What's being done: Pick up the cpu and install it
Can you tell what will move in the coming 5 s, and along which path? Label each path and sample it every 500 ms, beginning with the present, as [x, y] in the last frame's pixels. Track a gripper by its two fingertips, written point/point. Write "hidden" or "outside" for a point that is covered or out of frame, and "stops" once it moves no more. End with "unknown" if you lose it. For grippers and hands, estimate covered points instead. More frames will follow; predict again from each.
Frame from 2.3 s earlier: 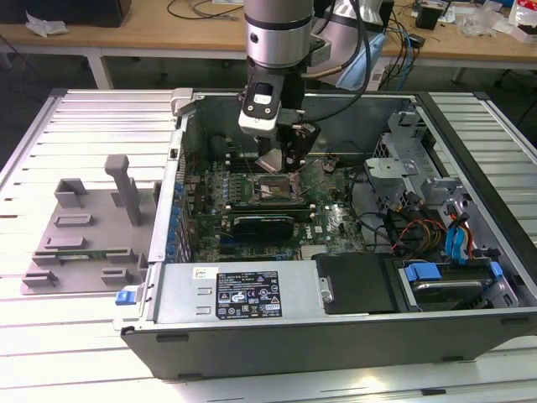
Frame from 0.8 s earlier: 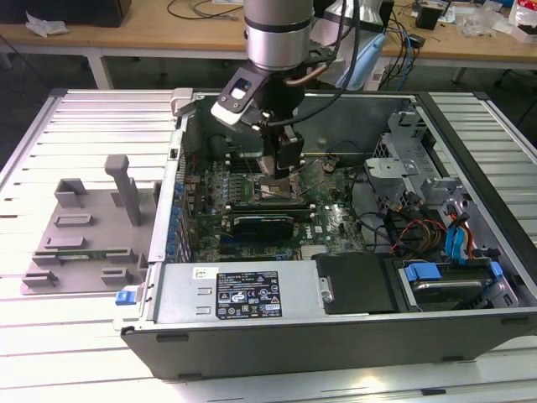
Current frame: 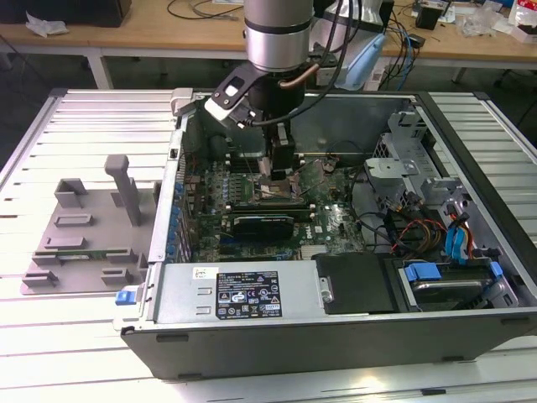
square silver CPU: [276, 167] [276, 169] [276, 171] [276, 172] [276, 174] [277, 176] [277, 178] [276, 180] stops
gripper: [278, 180]/[273, 161] [278, 184]/[274, 165] [277, 183]/[273, 165] [277, 184]/[273, 166] [278, 186]/[274, 168] [279, 188]/[276, 170] [278, 186]/[275, 168] [277, 188]/[274, 171] [276, 192]/[274, 175] stops

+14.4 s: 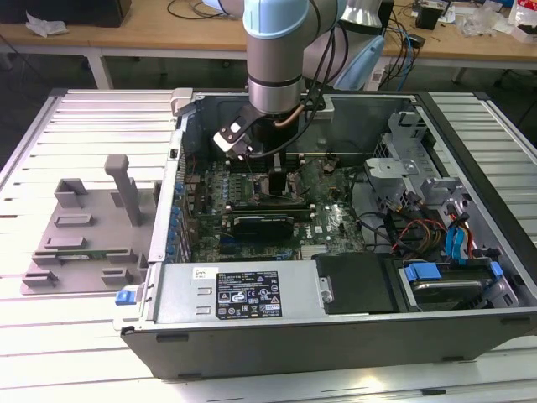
gripper: [276, 197]/[273, 178] [276, 196]/[273, 177] [276, 196]/[273, 177] [275, 193]/[274, 182] [275, 187]/[275, 187] [274, 187]/[274, 186] [274, 187]/[273, 186] [274, 187]/[273, 187] [274, 187]/[274, 186] [274, 185]/[274, 185] [274, 181]/[274, 181]

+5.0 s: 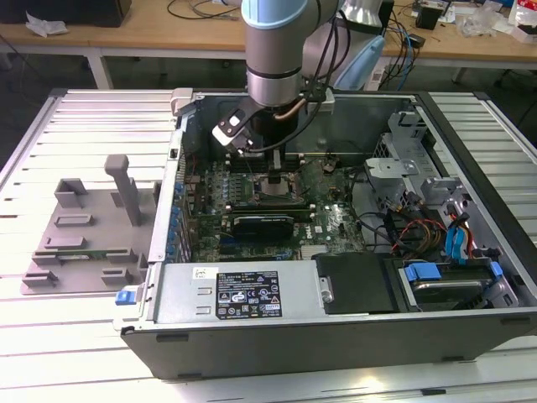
gripper: [274, 181]/[274, 181] [275, 173]/[275, 173] [276, 171]/[276, 170] [276, 171]/[276, 170] [276, 171]/[276, 170] [276, 170]/[276, 170] [276, 169]/[276, 169] [277, 165]/[277, 164] [278, 157]/[278, 157] [279, 157]/[279, 156] [283, 156]/[283, 156]

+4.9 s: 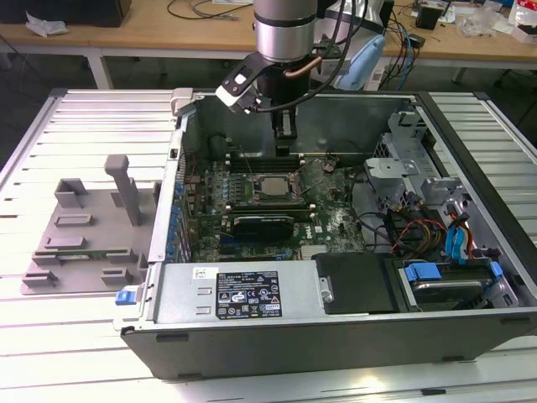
gripper: [281, 156]/[281, 156] [288, 156]/[288, 156] [295, 156]/[295, 156] [301, 156]/[301, 156] [309, 156]/[309, 156] [326, 156]/[326, 156] [335, 159]/[335, 159] [332, 167]/[332, 167] [332, 168]/[332, 168] [329, 169]/[329, 169] [325, 169]/[325, 169]

